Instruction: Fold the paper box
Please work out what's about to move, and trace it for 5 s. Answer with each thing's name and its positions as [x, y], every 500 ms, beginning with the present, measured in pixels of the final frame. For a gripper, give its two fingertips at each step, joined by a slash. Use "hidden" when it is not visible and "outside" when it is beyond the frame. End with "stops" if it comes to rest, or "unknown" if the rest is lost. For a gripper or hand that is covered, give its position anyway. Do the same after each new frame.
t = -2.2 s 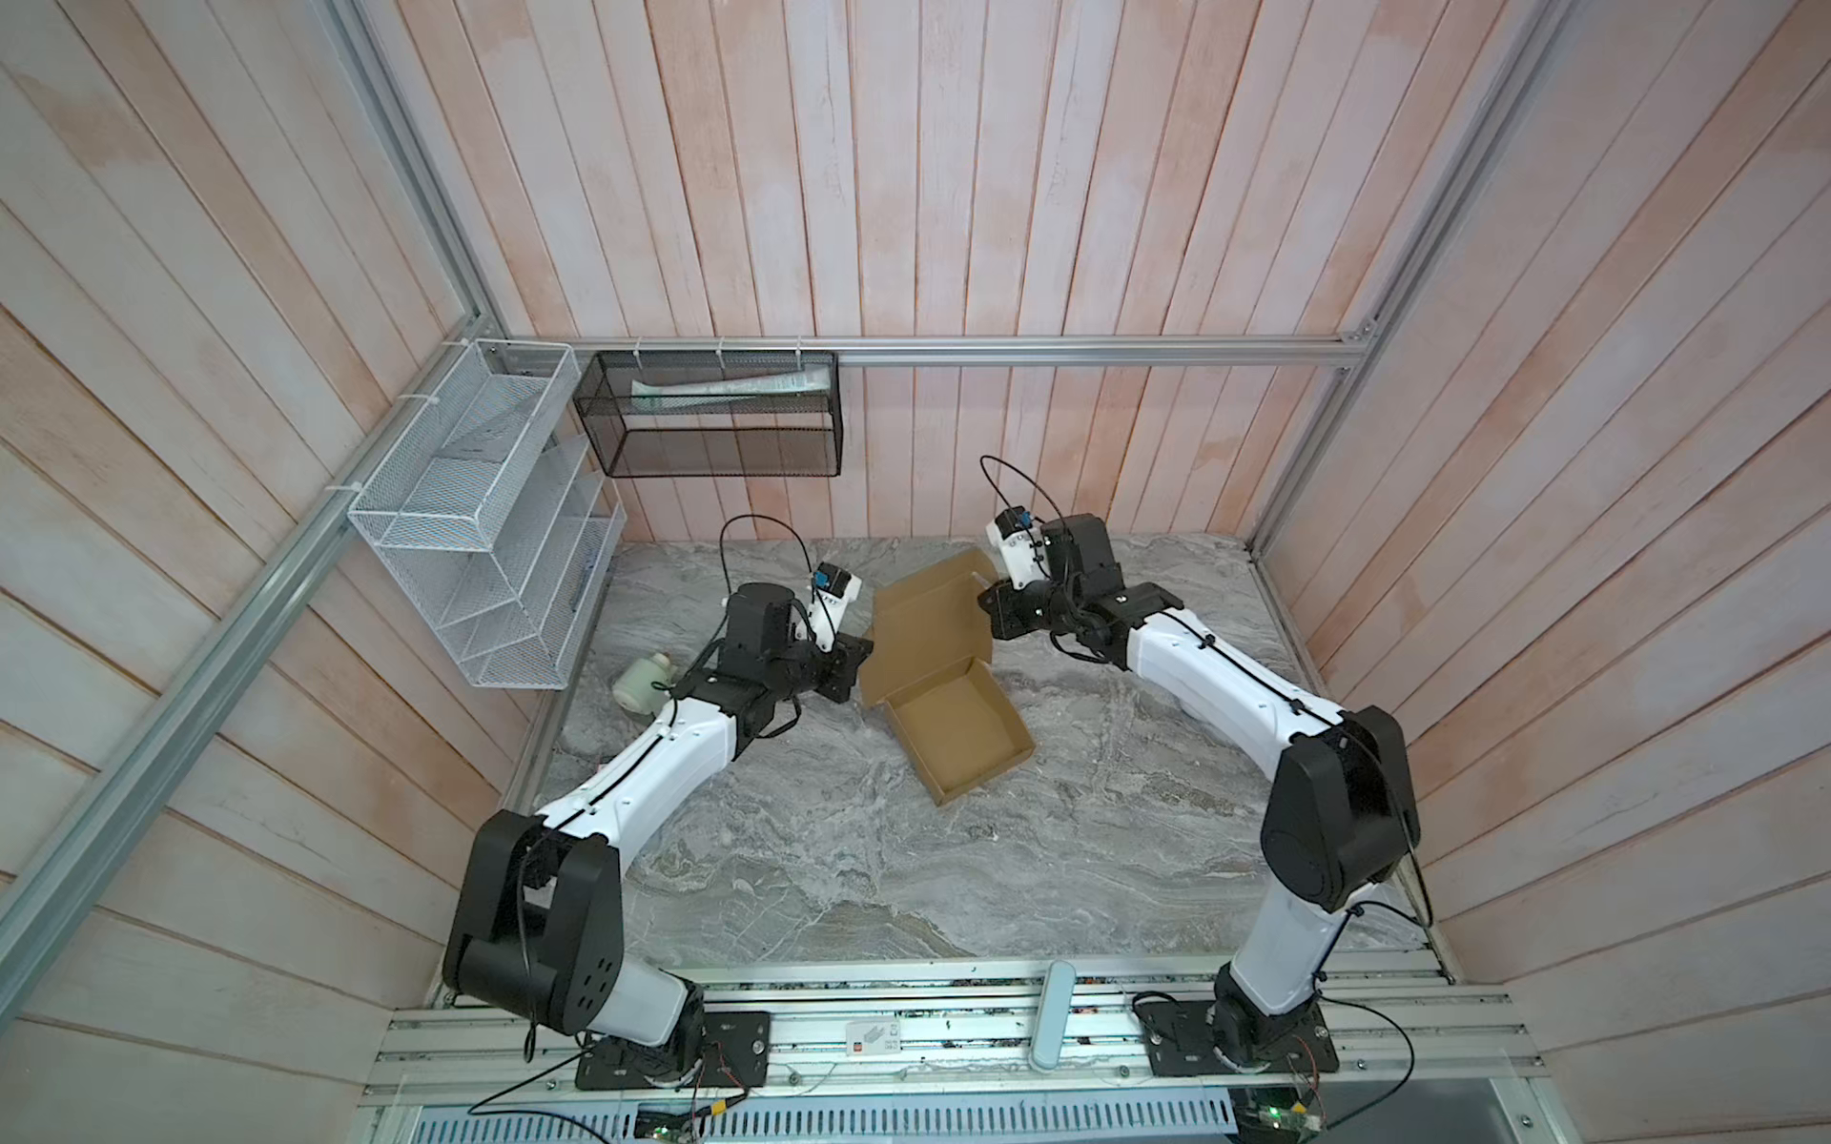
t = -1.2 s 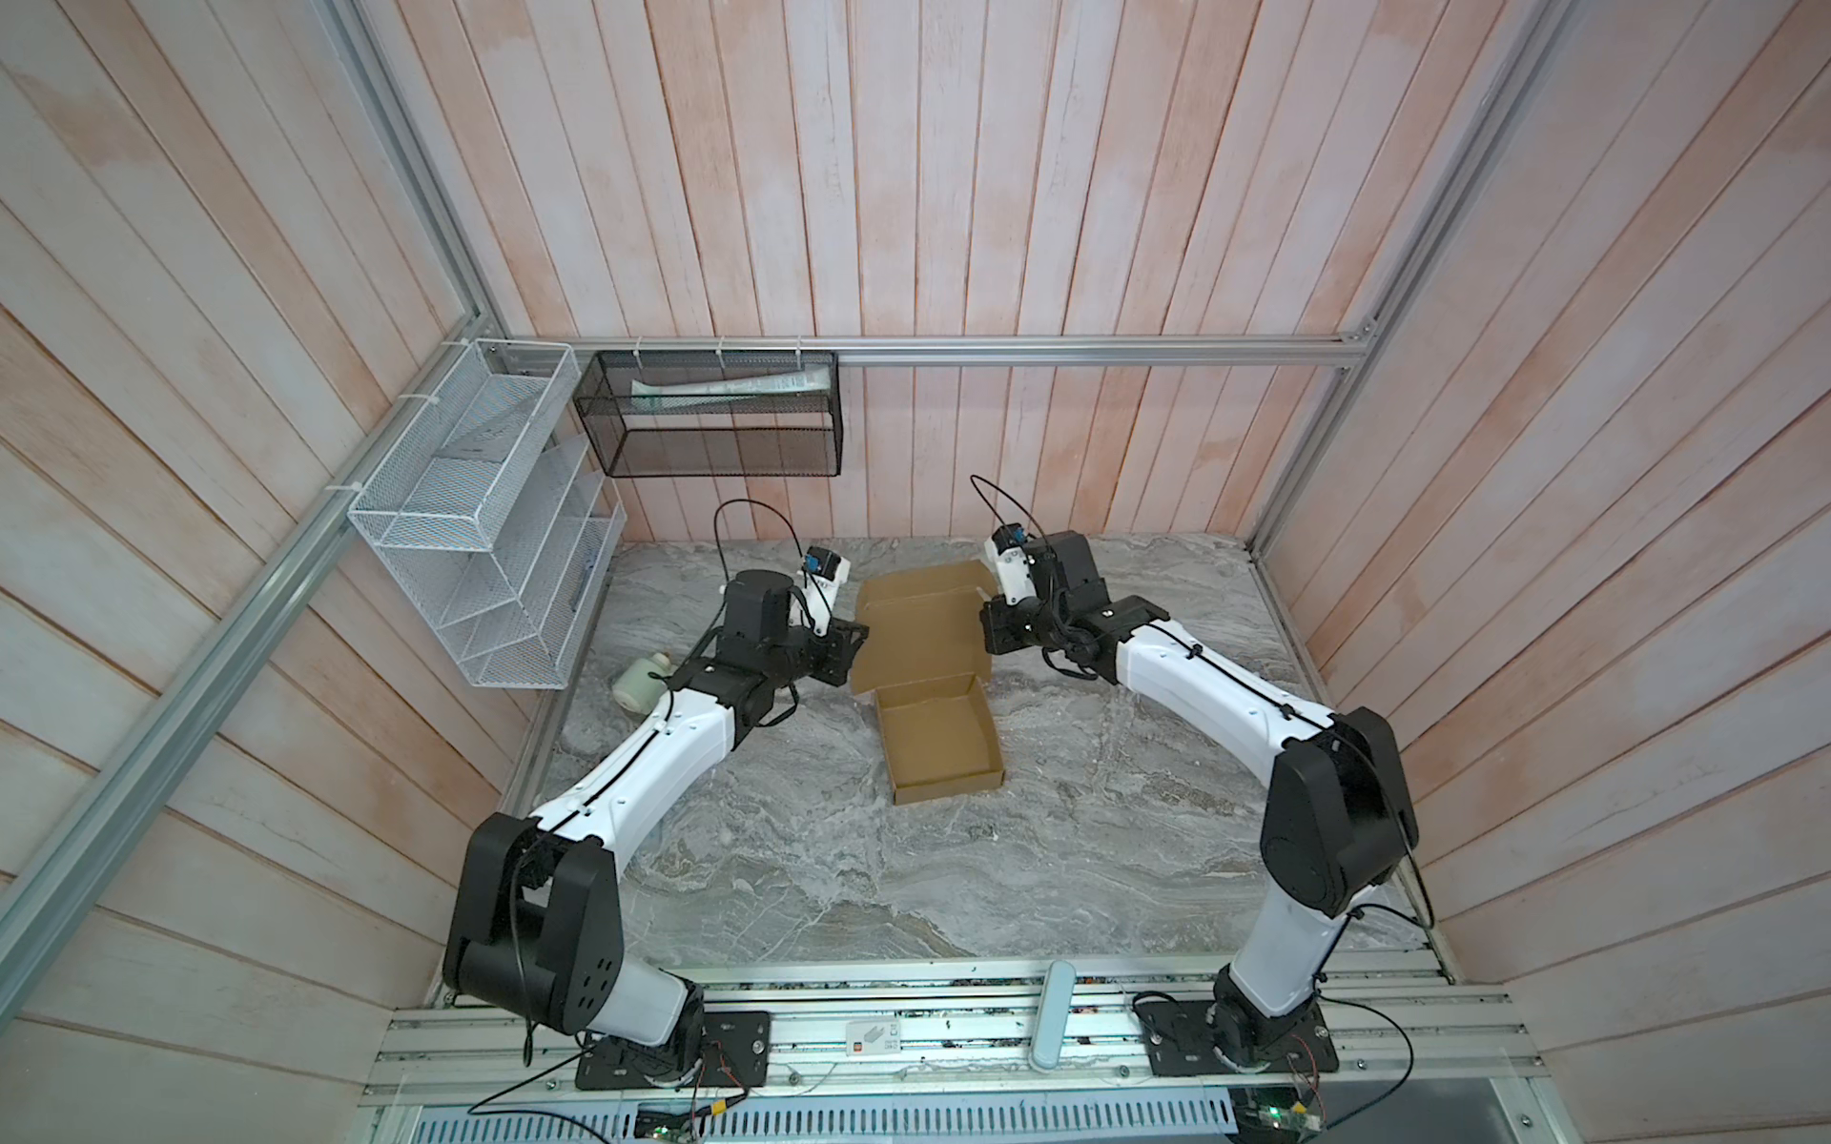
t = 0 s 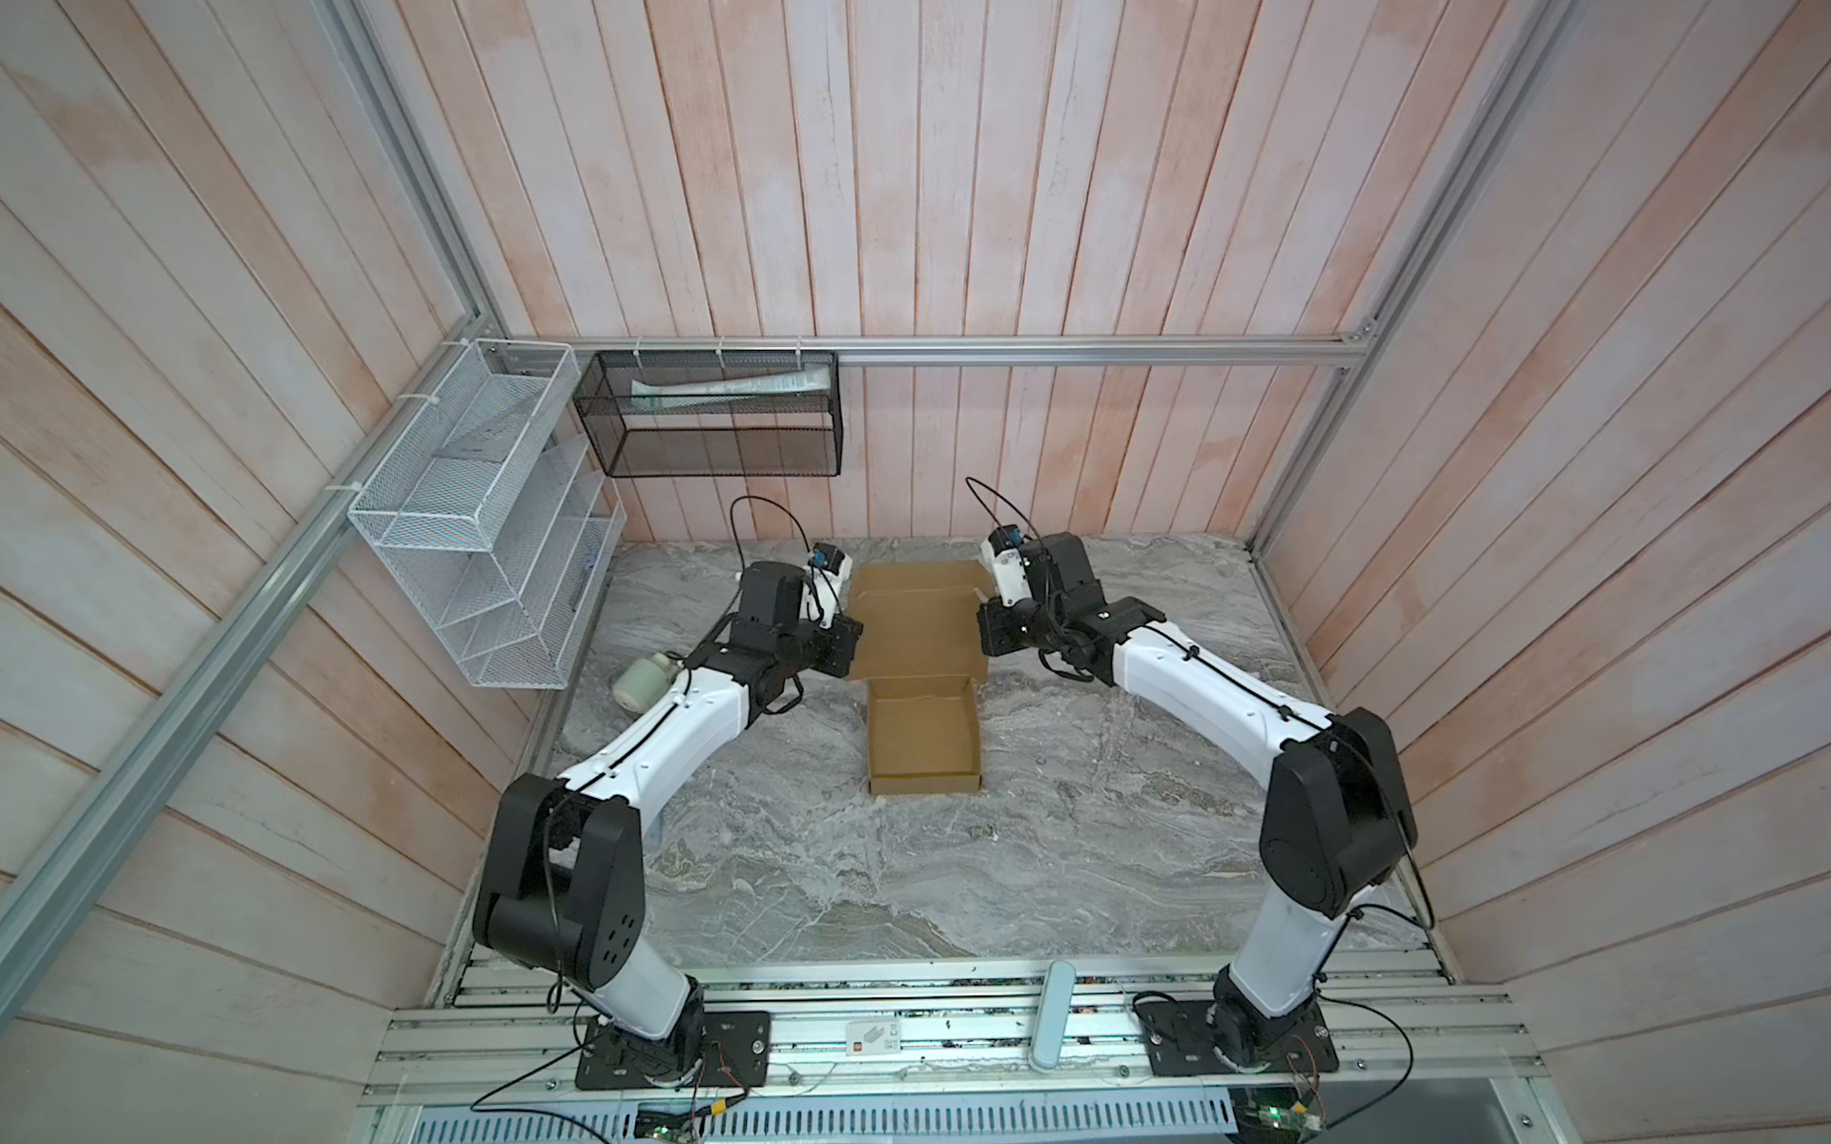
robot's right gripper: [979, 617]/[980, 616] [975, 617]/[976, 617] [975, 617]/[976, 617] [975, 617]/[976, 617] [975, 615]/[976, 615] [971, 615]/[972, 615] [965, 618]/[966, 618] [962, 626]/[963, 626] [955, 628]/[957, 627] stops

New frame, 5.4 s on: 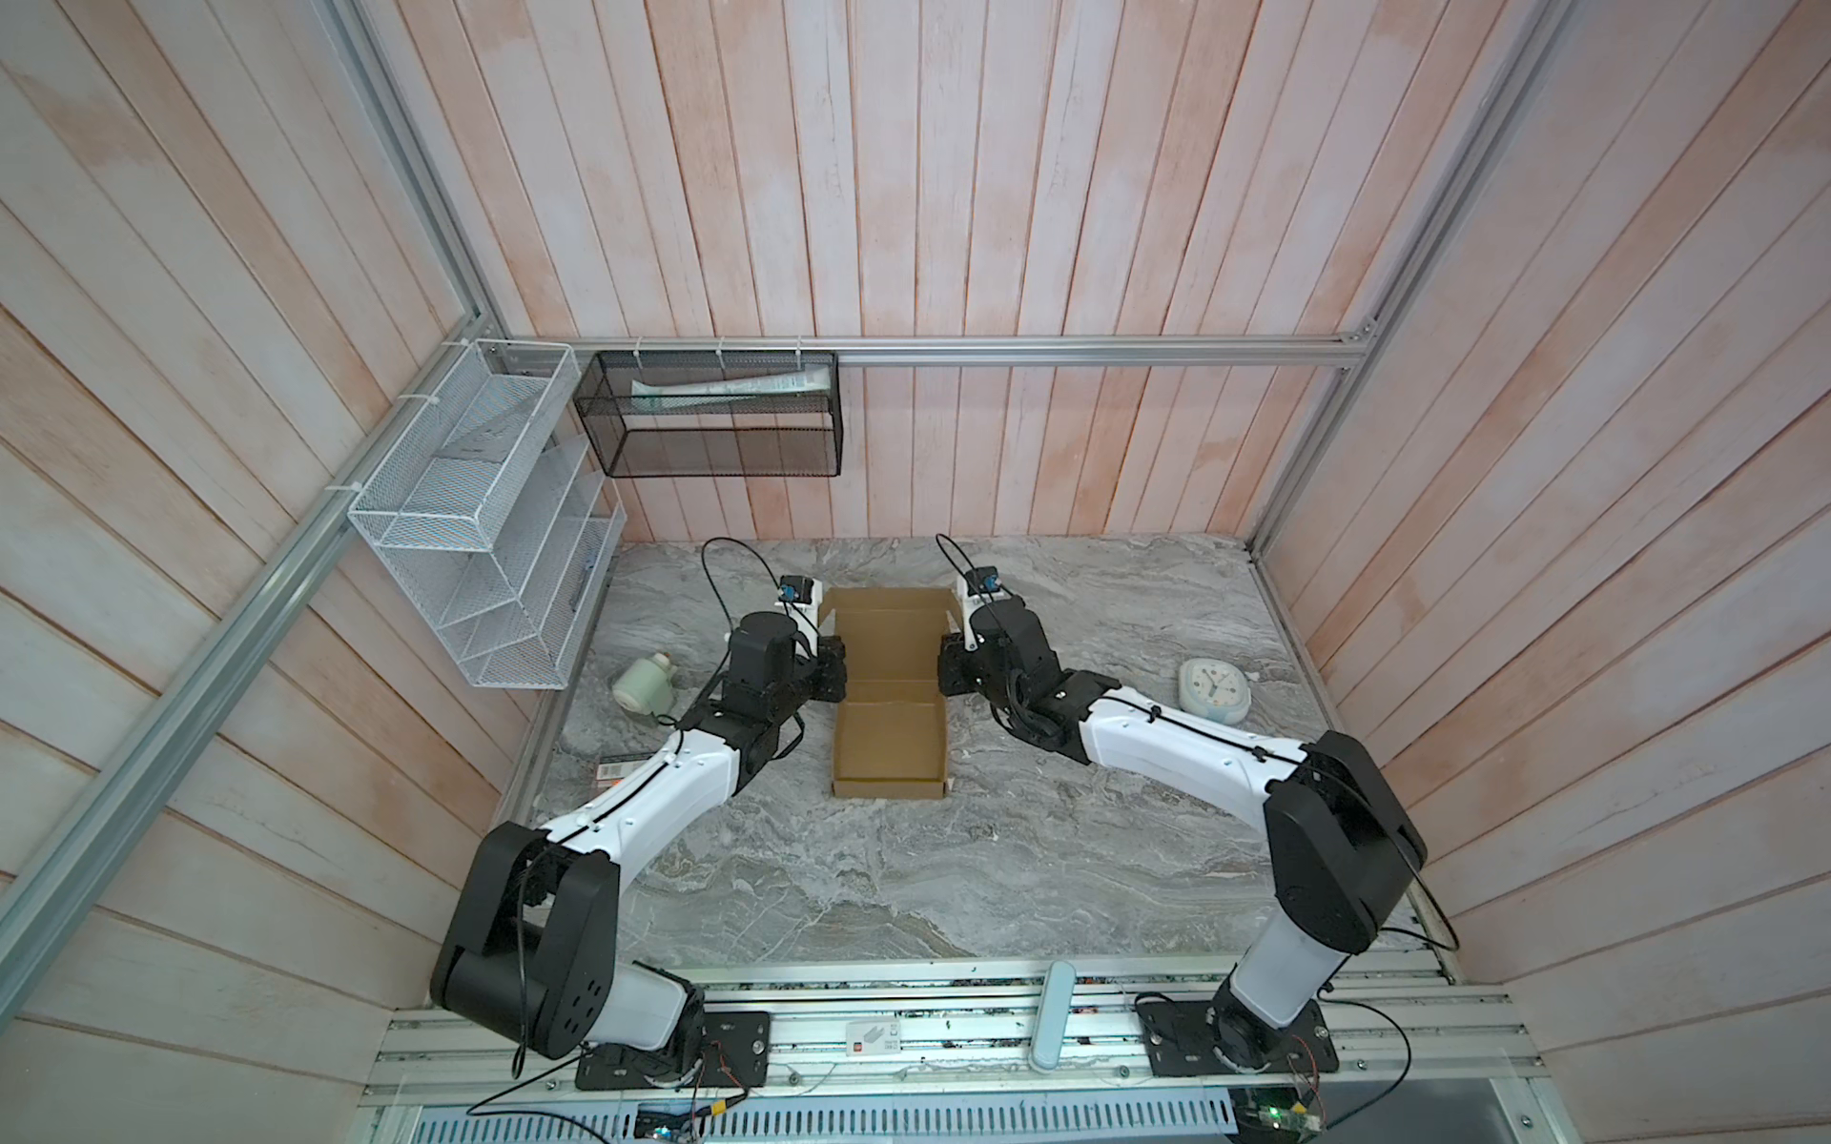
robot's right gripper: [942, 640]/[947, 639] [940, 643]/[944, 642] [937, 649]/[940, 648] [934, 651]/[937, 651] [928, 655]/[932, 654] [918, 659]/[925, 659] [917, 663]/[923, 663] [910, 668]/[926, 665] [915, 659]/[941, 654] [925, 650]/[953, 640] [897, 601]/[928, 579]

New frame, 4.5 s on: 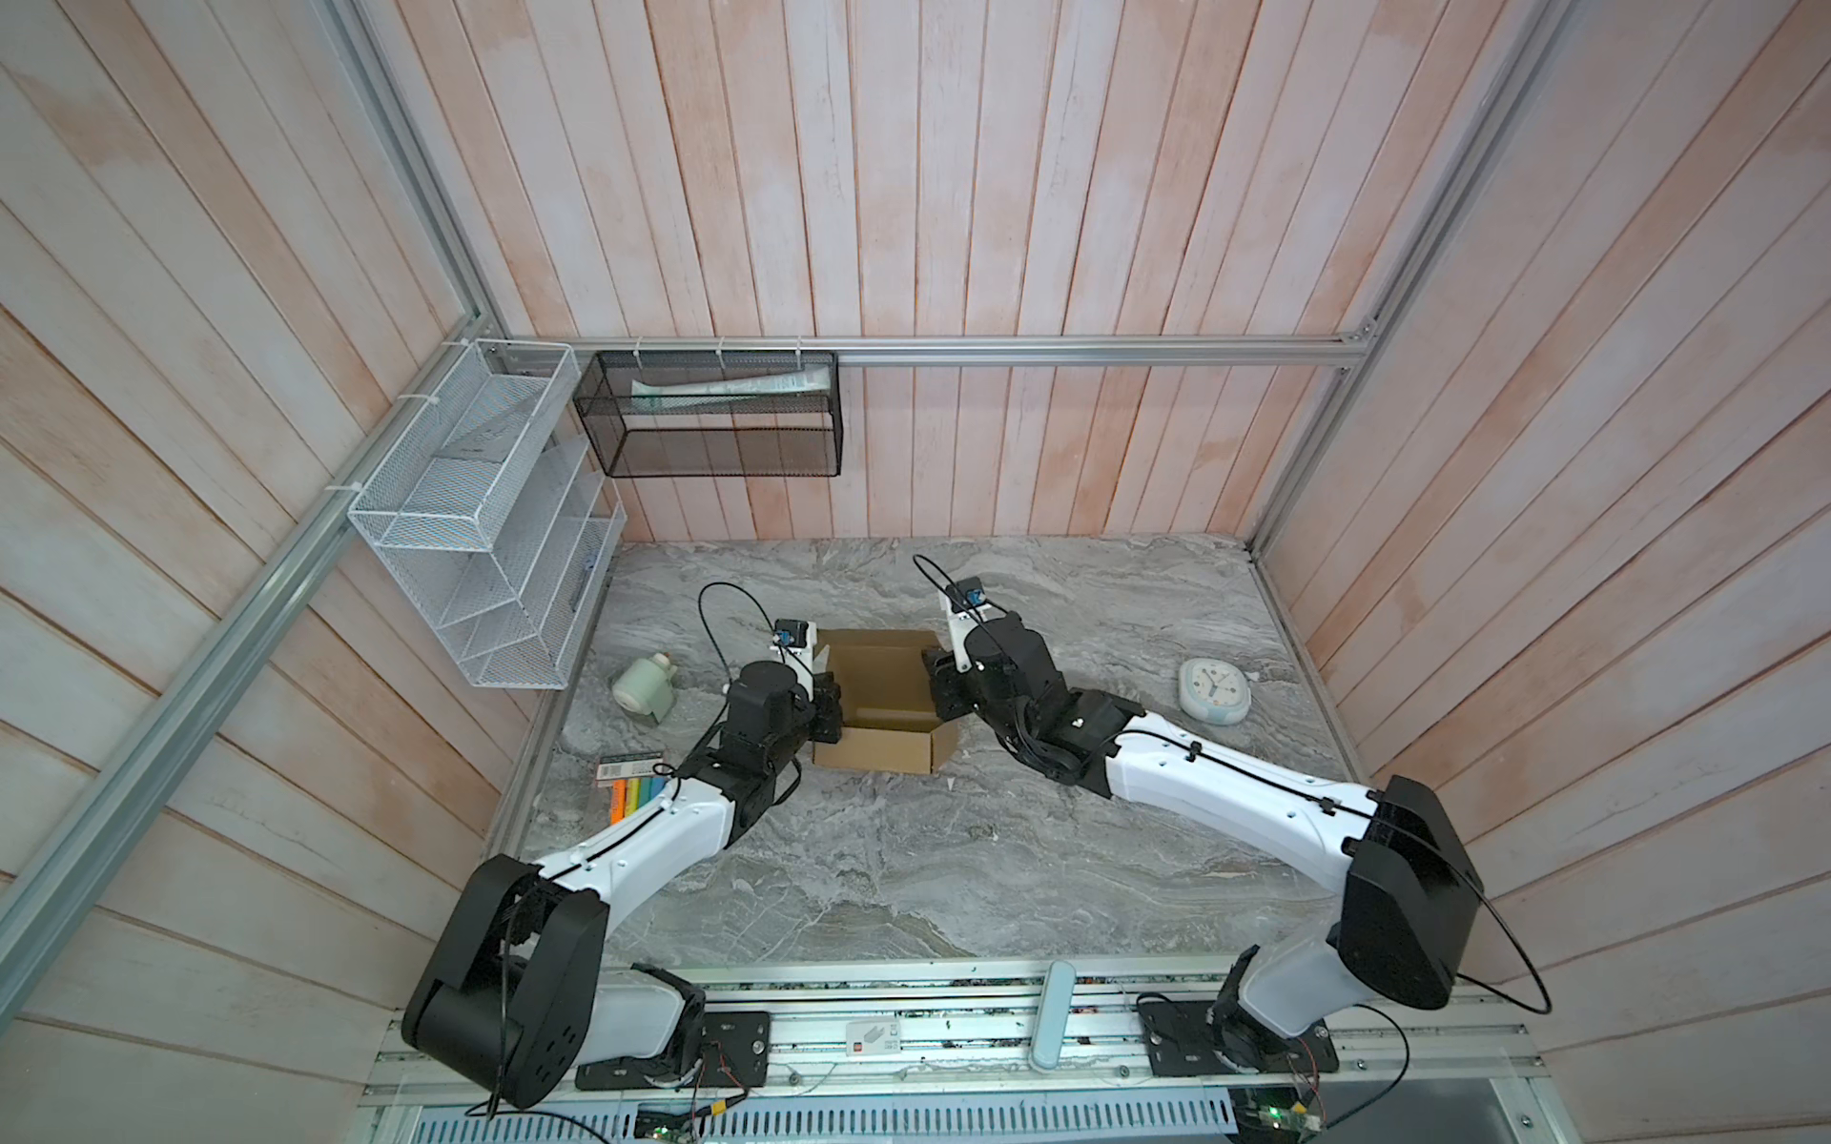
brown cardboard box: [884, 701] [884, 704] [890, 709] [892, 716] [889, 723] [880, 734] [875, 754] [878, 759] [886, 754] [894, 749] [900, 746]
robot's left gripper: [830, 677]/[830, 677] [833, 678]/[833, 678] [837, 679]/[837, 679] [839, 680]/[839, 680] [837, 684]/[838, 684] [831, 698]/[831, 698] [819, 727]/[823, 728] [797, 736]/[815, 736] [772, 737]/[796, 734] [768, 695]/[795, 691] [808, 675]/[835, 675]
robot's right gripper: [925, 653]/[953, 644] [900, 600]/[932, 579] [871, 636]/[893, 611] [871, 662]/[885, 644] [865, 675]/[874, 663] [867, 687]/[871, 680] [854, 726]/[857, 720] [861, 745]/[865, 739] [866, 773]/[880, 754] [865, 754]/[890, 727] [920, 715]/[957, 701]

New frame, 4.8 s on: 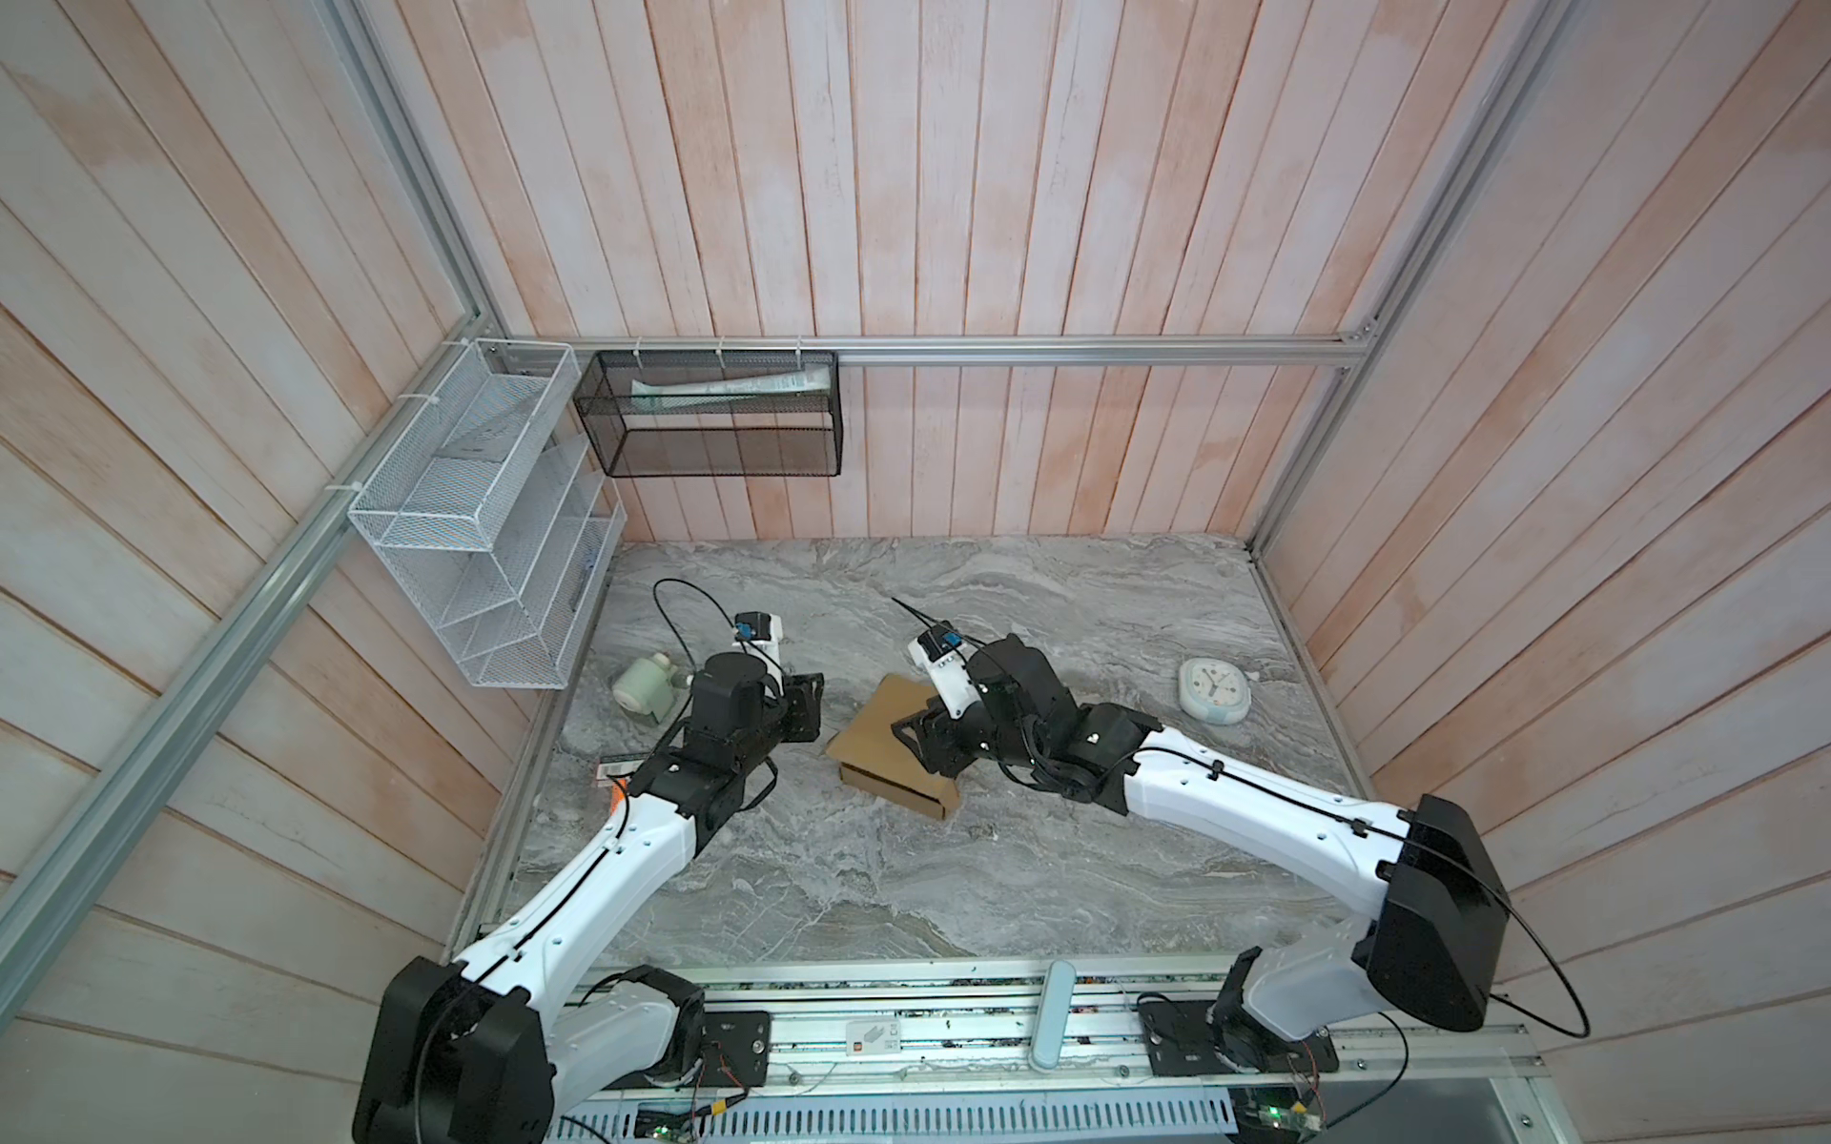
robot's left gripper: [794, 681]/[821, 680] [824, 682]/[849, 685] [833, 697]/[857, 699] [829, 730]/[852, 731] [825, 752]/[847, 753] [832, 762]/[851, 763] [831, 766]/[850, 767] [830, 769]/[848, 770] [829, 760]/[846, 760] [826, 737]/[842, 737] [833, 722]/[849, 723]
robot's right gripper: [894, 728]/[926, 706] [961, 733]/[1007, 733] [962, 728]/[1019, 743] [943, 739]/[999, 753] [939, 747]/[987, 760] [940, 760]/[982, 771] [938, 760]/[973, 769] [936, 758]/[961, 765] [940, 754]/[959, 759] stops

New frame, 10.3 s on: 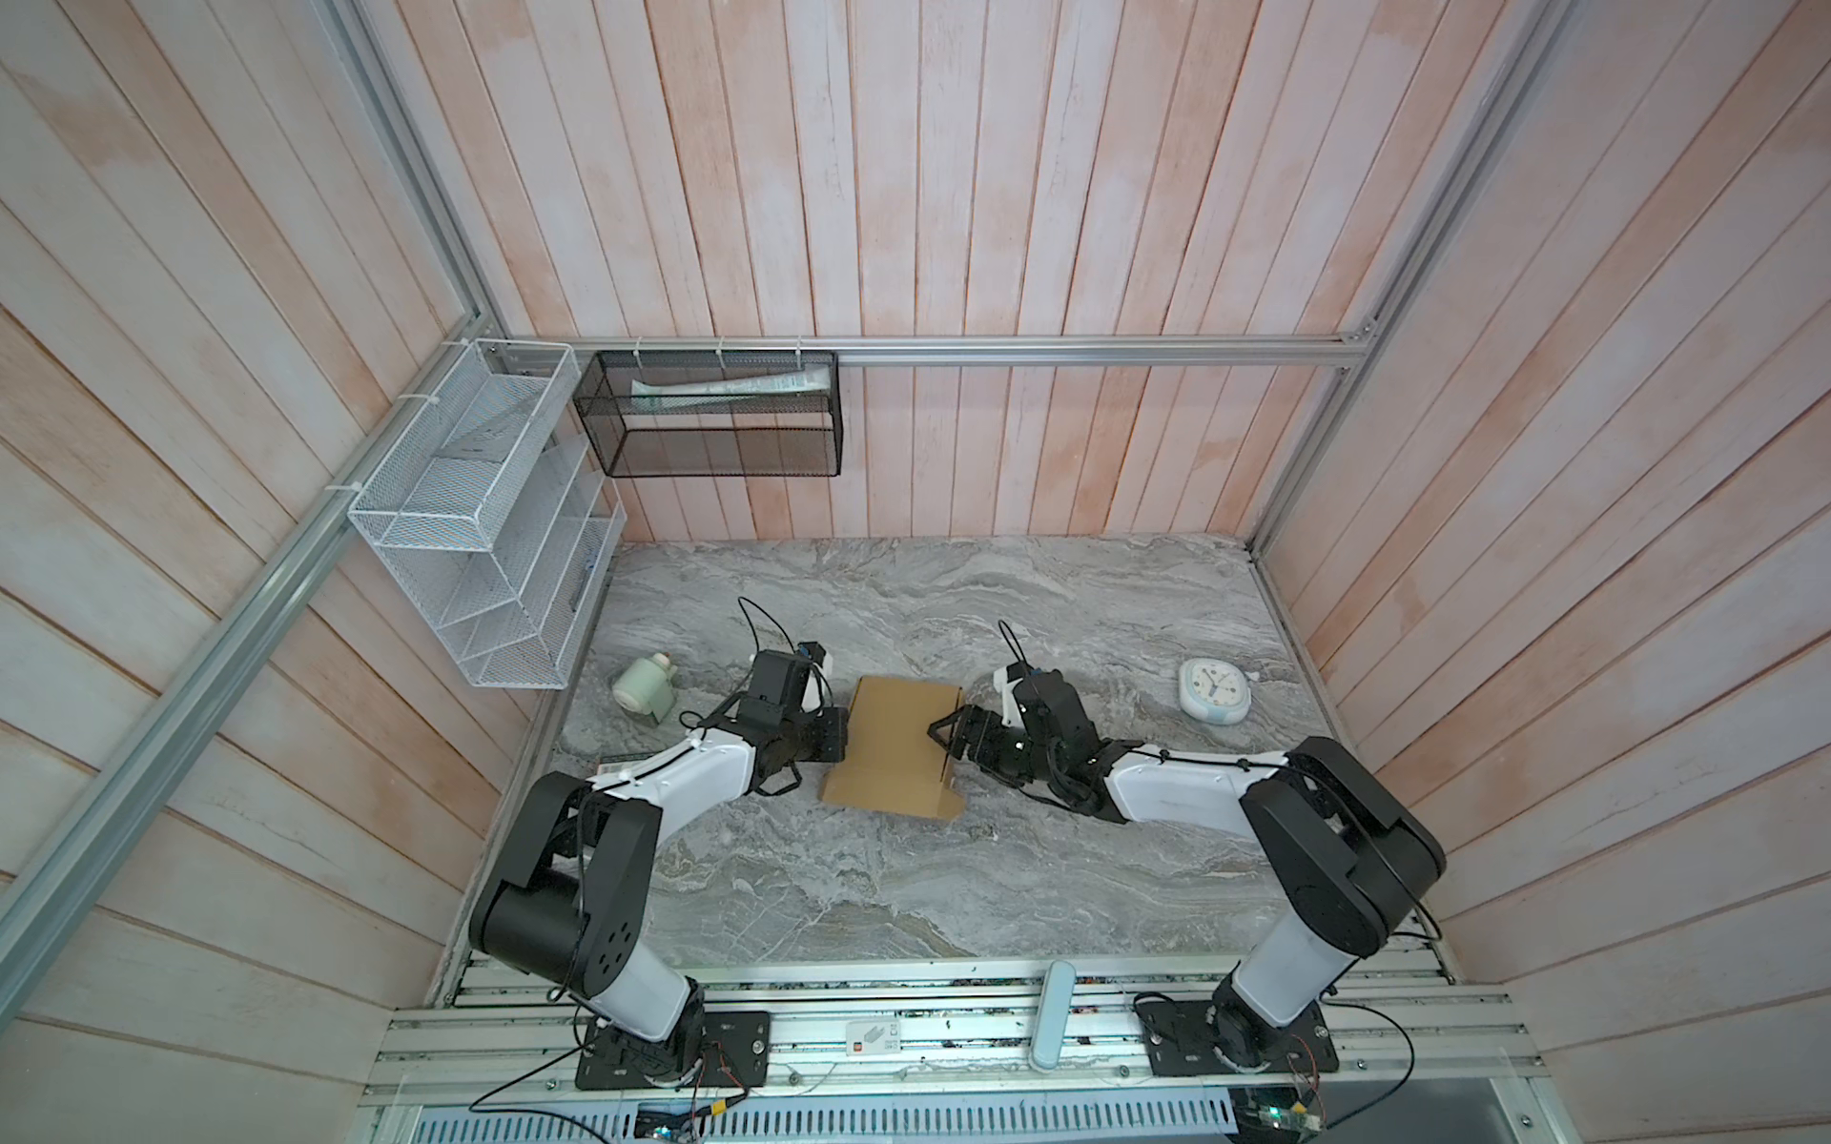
brown cardboard box: [898, 746] [898, 746] [898, 746] [900, 739] [901, 731] [901, 727] [901, 726] [908, 720] [924, 705] [940, 690] [950, 681]
robot's left gripper: [843, 732]/[843, 732] [841, 732]/[841, 732] [842, 732]/[842, 732] [841, 732]/[841, 732] [848, 728]/[848, 728] [849, 724]/[849, 724] [847, 724]/[850, 724] [831, 699]/[847, 698] [782, 663]/[809, 657] [790, 647]/[814, 640] [821, 654]/[842, 646]
robot's right gripper: [931, 729]/[967, 750] [923, 731]/[955, 754] [920, 736]/[951, 760] [913, 724]/[938, 746] [901, 710]/[923, 731] [901, 707]/[921, 728] [903, 710]/[920, 728] [901, 708]/[918, 725] [911, 689]/[927, 704] [942, 664]/[958, 677] [950, 652]/[965, 664]

